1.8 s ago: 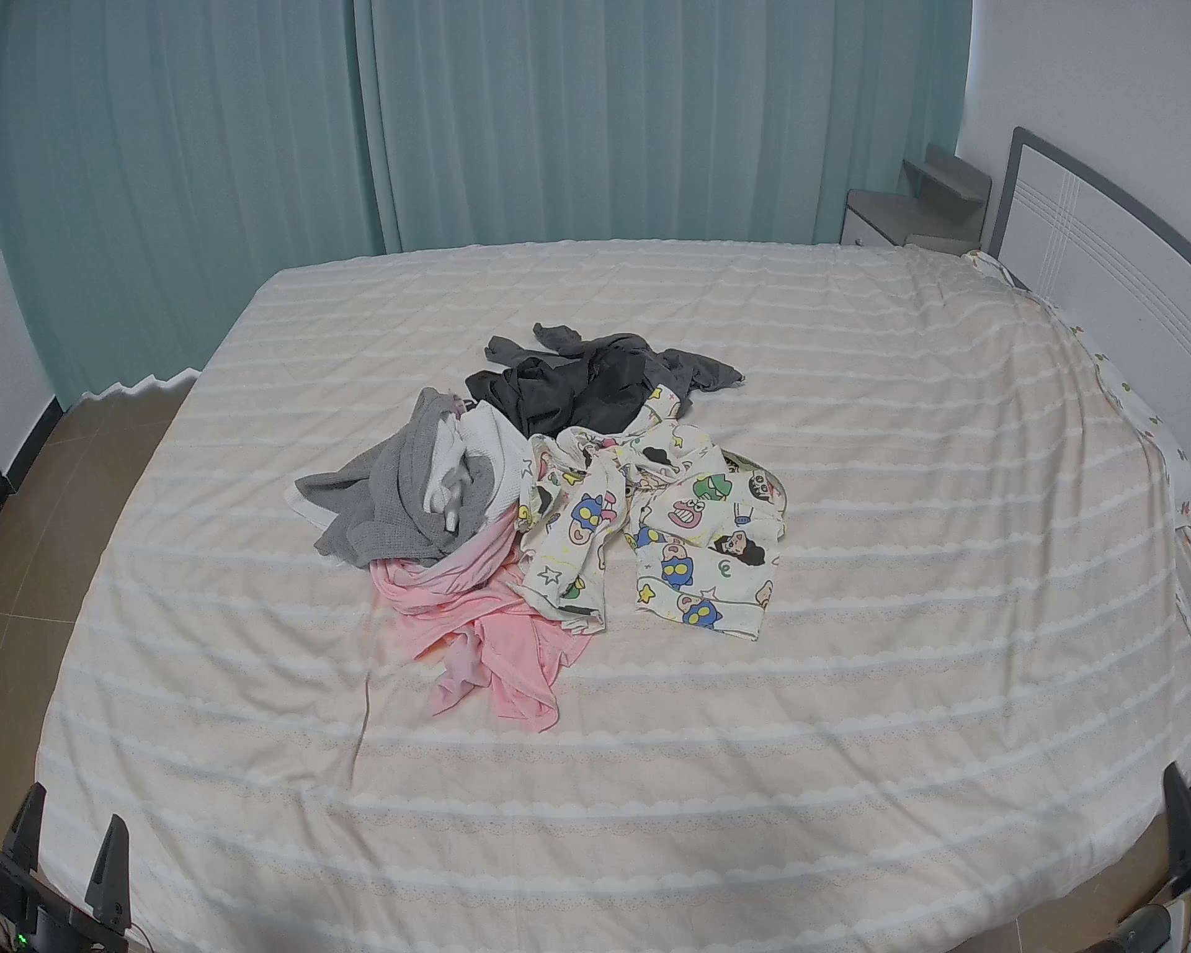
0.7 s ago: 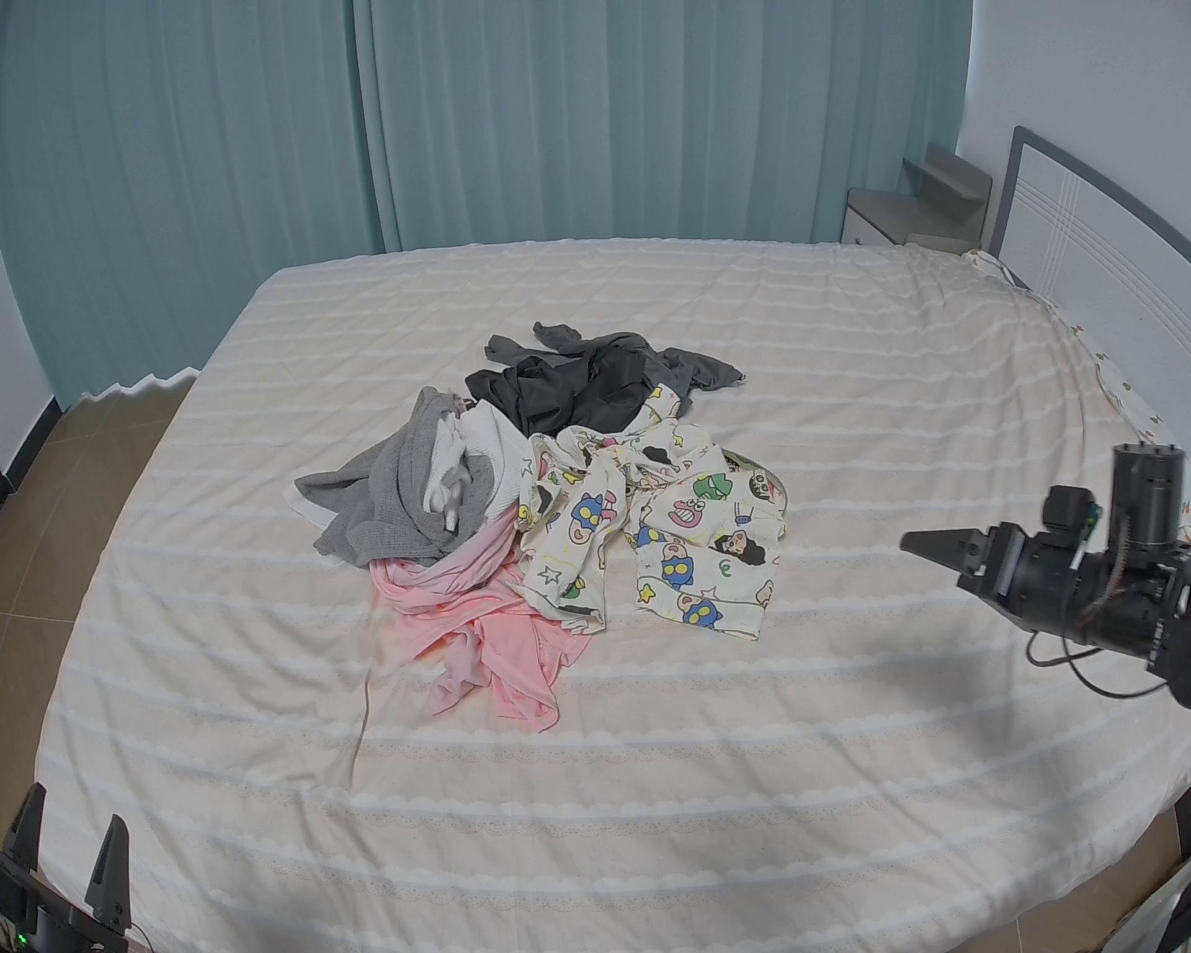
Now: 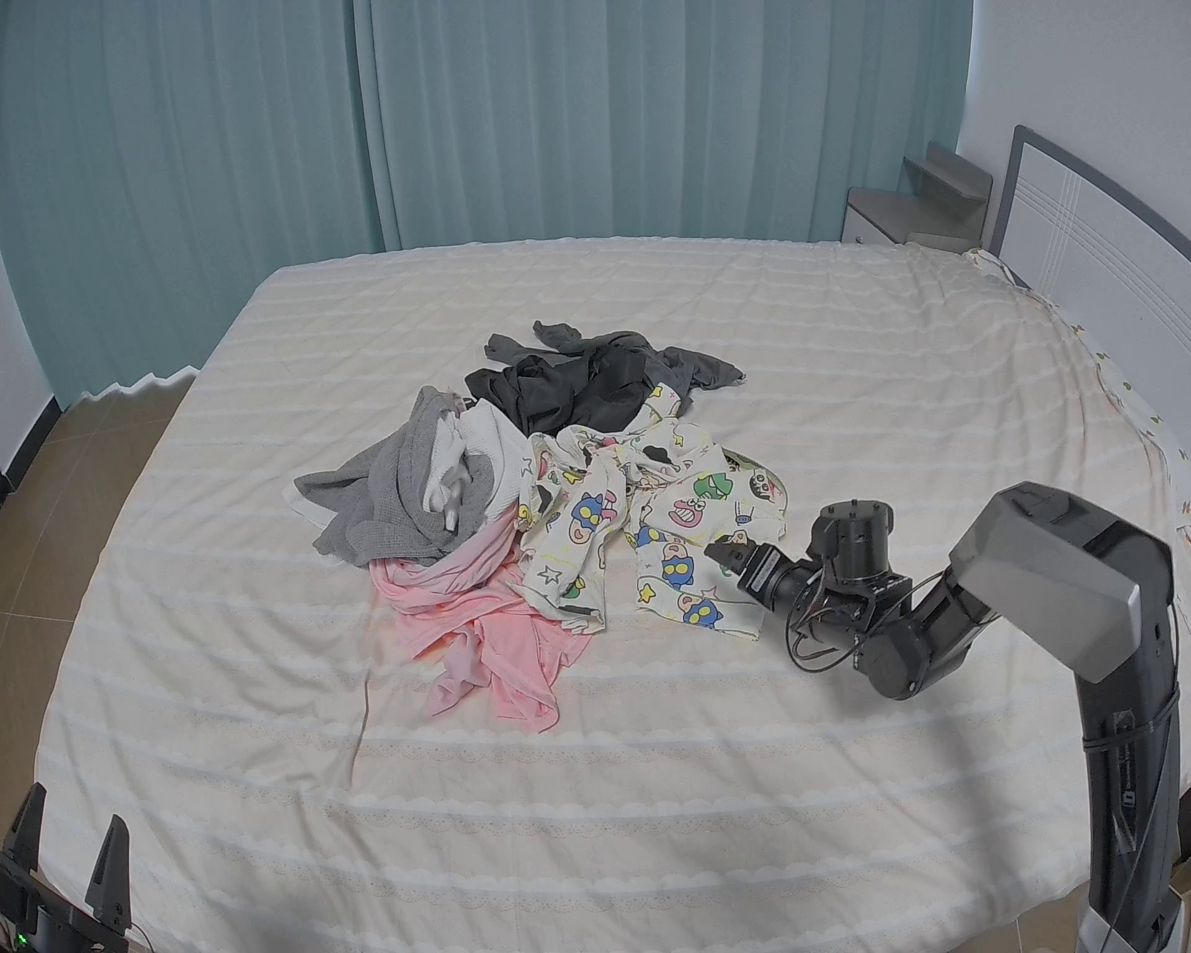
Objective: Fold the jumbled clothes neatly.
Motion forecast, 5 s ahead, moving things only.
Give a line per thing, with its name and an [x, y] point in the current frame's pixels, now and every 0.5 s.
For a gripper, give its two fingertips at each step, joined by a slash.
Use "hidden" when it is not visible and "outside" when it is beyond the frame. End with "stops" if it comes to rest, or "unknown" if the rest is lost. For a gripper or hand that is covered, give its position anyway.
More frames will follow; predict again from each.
white cartoon-print pajama shirt: [648, 517] [648, 517] [648, 517] [648, 517] [651, 522] [655, 527] [661, 531] [668, 536] [681, 536] [705, 526] [737, 516]
robot's left gripper: [41, 793]/[114, 825] [41, 793]/[114, 825] [40, 793]/[114, 825] [40, 793]/[114, 825] [41, 793]/[114, 825] [40, 793]/[114, 825] [51, 795]/[136, 843] [54, 789]/[144, 853] [70, 688]/[152, 814] [333, 712]/[401, 838] [503, 735]/[563, 848]
robot's right gripper: [707, 552]/[760, 596] [722, 561]/[773, 604] [720, 551]/[771, 594] [705, 555]/[742, 585] [734, 590]/[737, 592] [766, 593]/[769, 596] [793, 586]/[796, 588] [821, 489]/[824, 492] [824, 400]/[826, 403] [824, 279]/[826, 284] [838, 150]/[840, 158]

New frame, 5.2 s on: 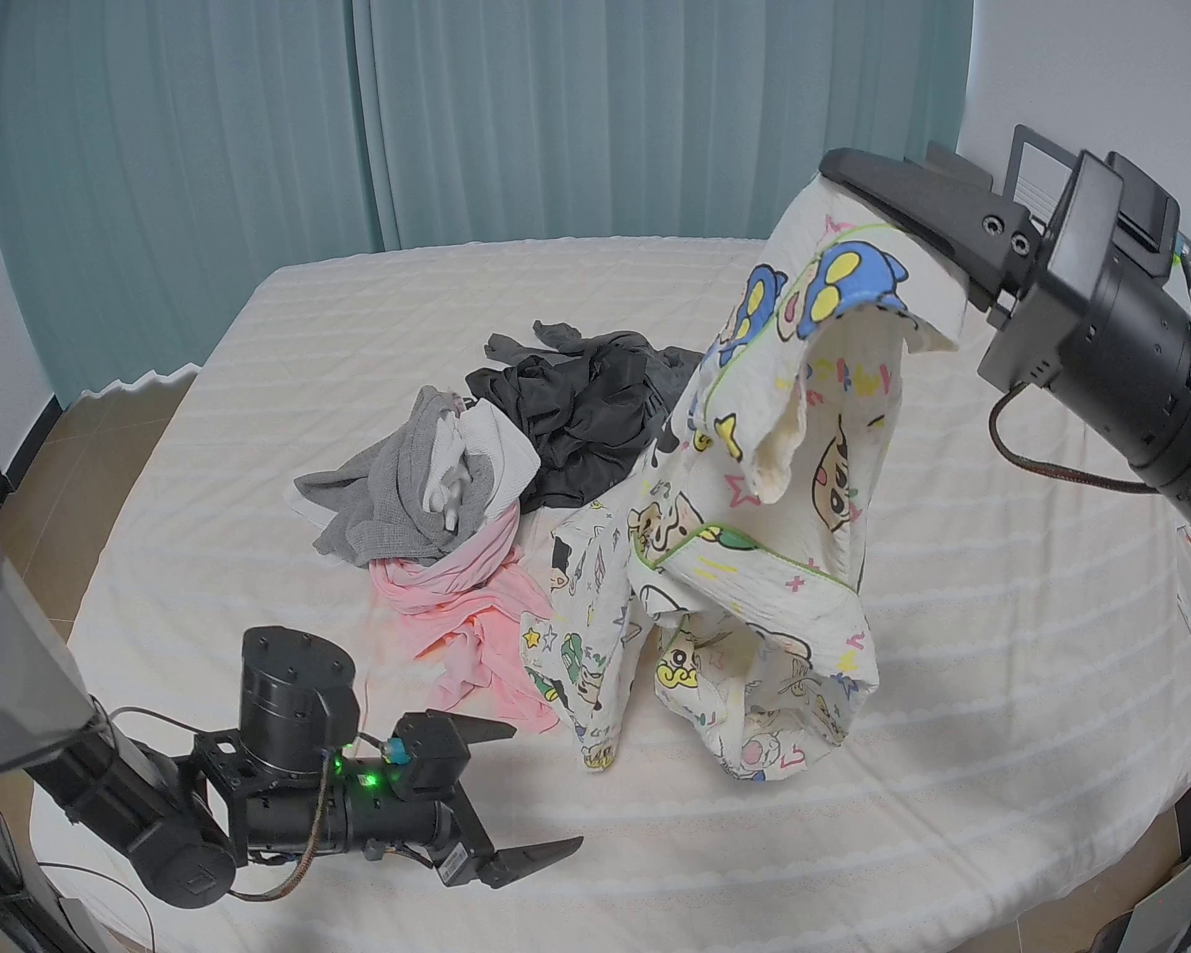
white cartoon-print pajama shirt: [750, 512] [757, 503] [767, 503] [778, 506] [784, 517] [791, 557] [771, 589] [698, 558] [656, 546] [646, 548] [646, 554]
robot's left gripper: [514, 739]/[578, 842] [542, 730]/[613, 822] [543, 694]/[623, 770] [565, 665]/[653, 724] [635, 708]/[639, 710] [584, 632]/[589, 634] [420, 461]/[426, 461] [238, 324]/[243, 324] [161, 307]/[165, 306] [160, 318]/[164, 317] [165, 323]/[169, 322]
robot's right gripper: [843, 130]/[844, 138] [843, 92]/[844, 101] [860, 86]/[860, 97] [867, 82]/[867, 92] [882, 94]/[882, 103] [981, 204]/[980, 211] [1117, 429]/[1115, 432] outside outside outside outside

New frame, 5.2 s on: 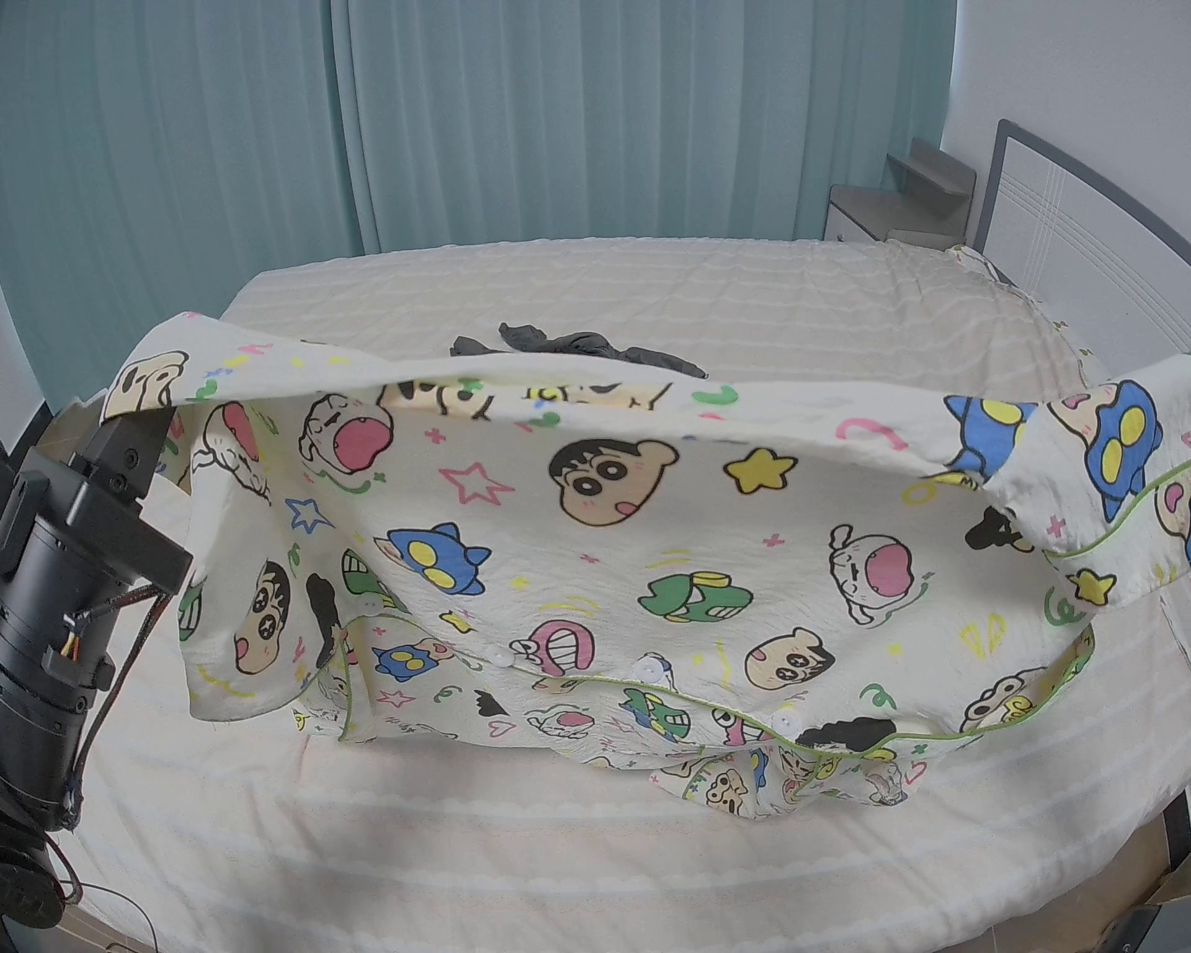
white cartoon-print pajama shirt: [646, 557] [650, 554] [651, 546] [651, 561] [653, 562] [655, 557] [655, 562] [655, 566] [658, 584] [663, 584] [663, 614]
robot's left gripper: [166, 324]/[170, 323] [168, 328]/[172, 328] [171, 336]/[174, 335] [171, 339]/[175, 338] [172, 340]/[176, 339] [175, 341]/[179, 341] [177, 347]/[180, 346] [177, 348]/[181, 347] [180, 362]/[184, 362] [183, 387]/[187, 387] [169, 440]/[173, 441]

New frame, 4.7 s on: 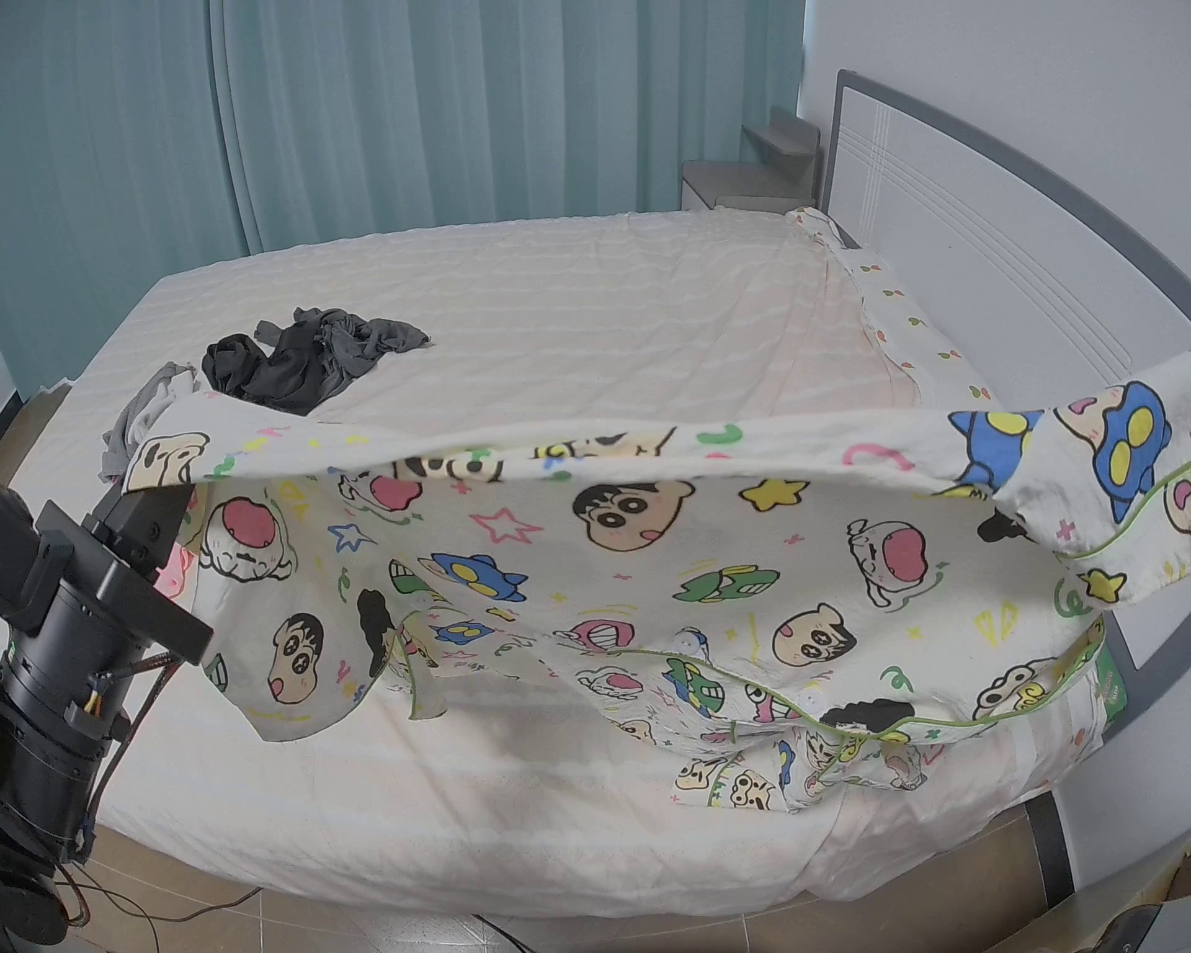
white cartoon-print pajama shirt: [666, 579] [661, 637] [661, 704] [680, 707] [679, 703] [676, 705] [671, 721] [662, 739] [649, 744] [641, 743] [638, 752]
robot's left gripper: [183, 403]/[188, 403] [141, 461]/[145, 463] [150, 531]/[154, 534] [190, 597]/[194, 599] [255, 559]/[259, 561] [312, 535]/[317, 536] [384, 560]/[389, 560] [413, 597]/[418, 597] [426, 581]/[430, 580] [427, 574]/[432, 573] [356, 553]/[427, 528]
robot's right gripper: outside outside outside [1132, 405]/[1130, 407] [1074, 362]/[1074, 365] [1035, 345]/[1035, 348] [962, 369]/[964, 371] [903, 427]/[905, 428] [861, 431]/[863, 433] [830, 458]/[833, 460] [828, 438]/[860, 483]

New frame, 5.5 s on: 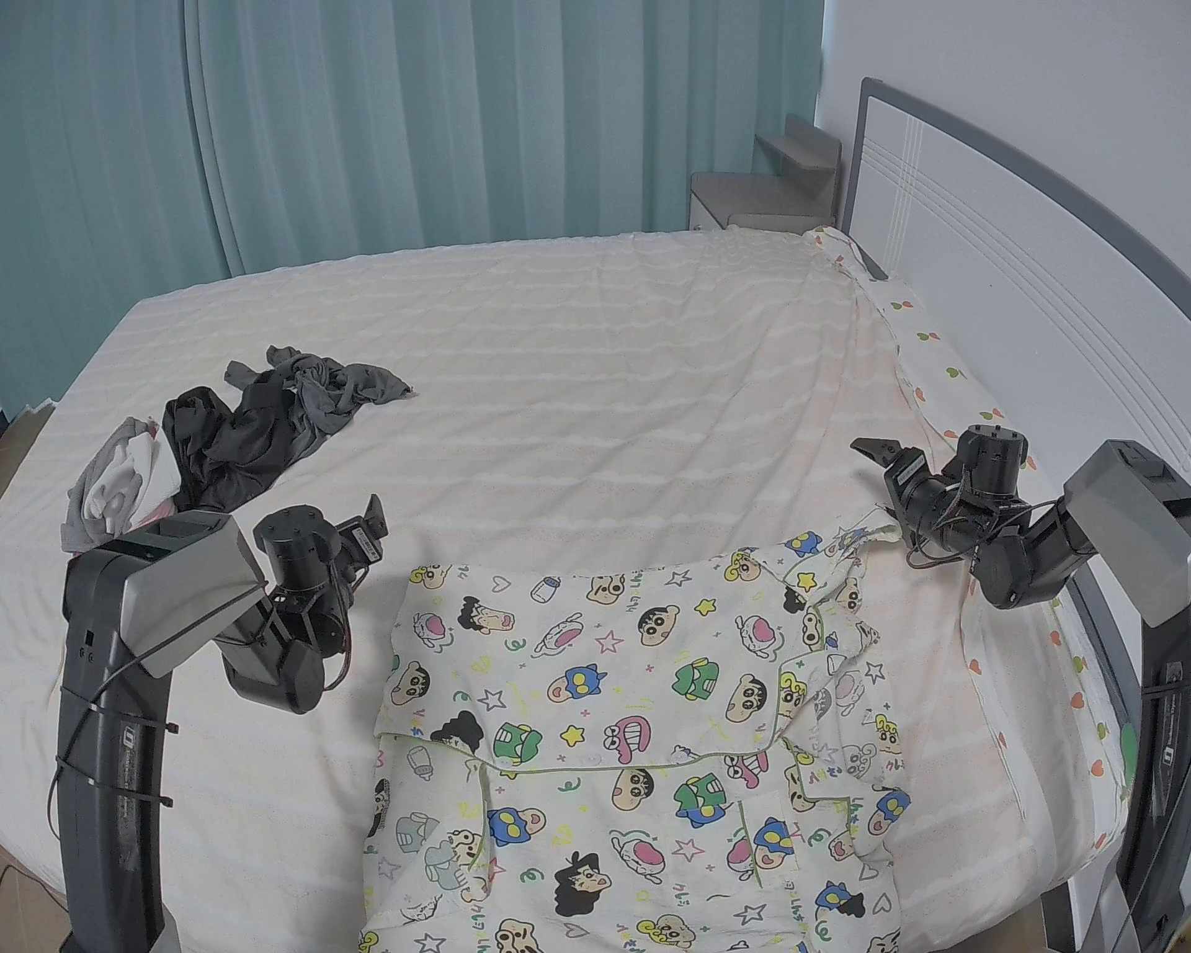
white cartoon-print pajama shirt: [635, 761] [635, 761] [635, 761] [635, 761] [636, 759] [638, 756] [642, 748] [646, 741] stops
robot's left gripper: [298, 529]/[363, 496] [274, 582]/[329, 535] [287, 684]/[310, 612] [298, 718]/[320, 649] stops
robot's right gripper: [859, 440]/[882, 503] [905, 417]/[921, 488] [774, 444]/[805, 525] [714, 535]/[758, 603] [754, 541]/[804, 597] [756, 491]/[809, 543] [739, 433]/[794, 482] [760, 517]/[819, 562] [802, 500]/[854, 549] [814, 510]/[857, 563] [814, 503]/[851, 551]

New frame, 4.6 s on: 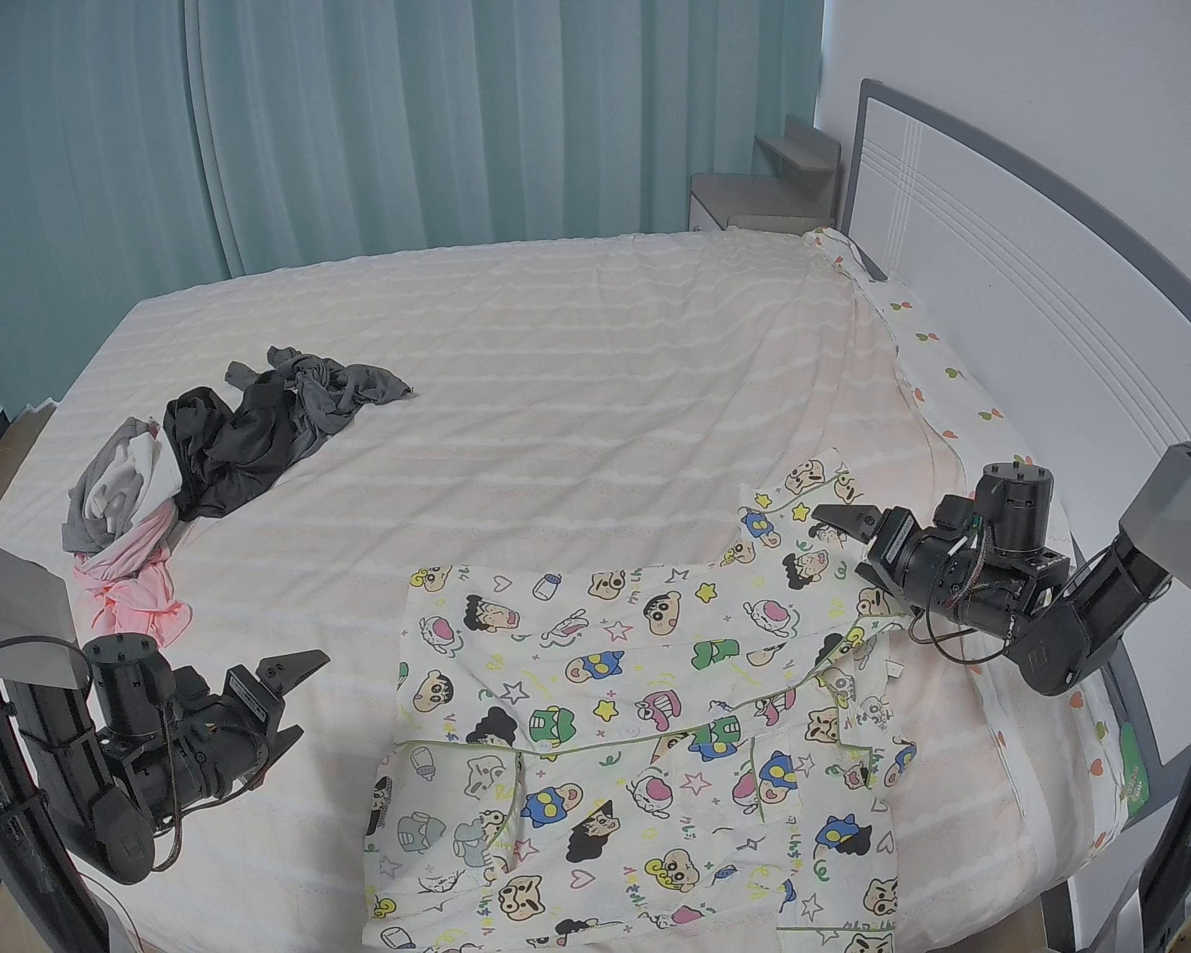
robot's left gripper: [295, 725]/[317, 656] [297, 726]/[320, 658] [355, 694]/[387, 630] [427, 708]/[485, 666] [415, 727]/[489, 709] [414, 745]/[489, 732] [411, 732]/[485, 714] [360, 680]/[429, 653] [353, 599]/[419, 561] [398, 612]/[461, 578] [404, 618]/[466, 586]
robot's right gripper: [816, 501]/[856, 555] [814, 513]/[853, 558] [831, 530]/[861, 567] [828, 541]/[859, 580] [828, 525]/[858, 565] [885, 463]/[894, 517] [907, 468]/[917, 526] [929, 477]/[944, 540] [951, 500]/[961, 567] [932, 525]/[940, 590] [931, 524]/[937, 588]

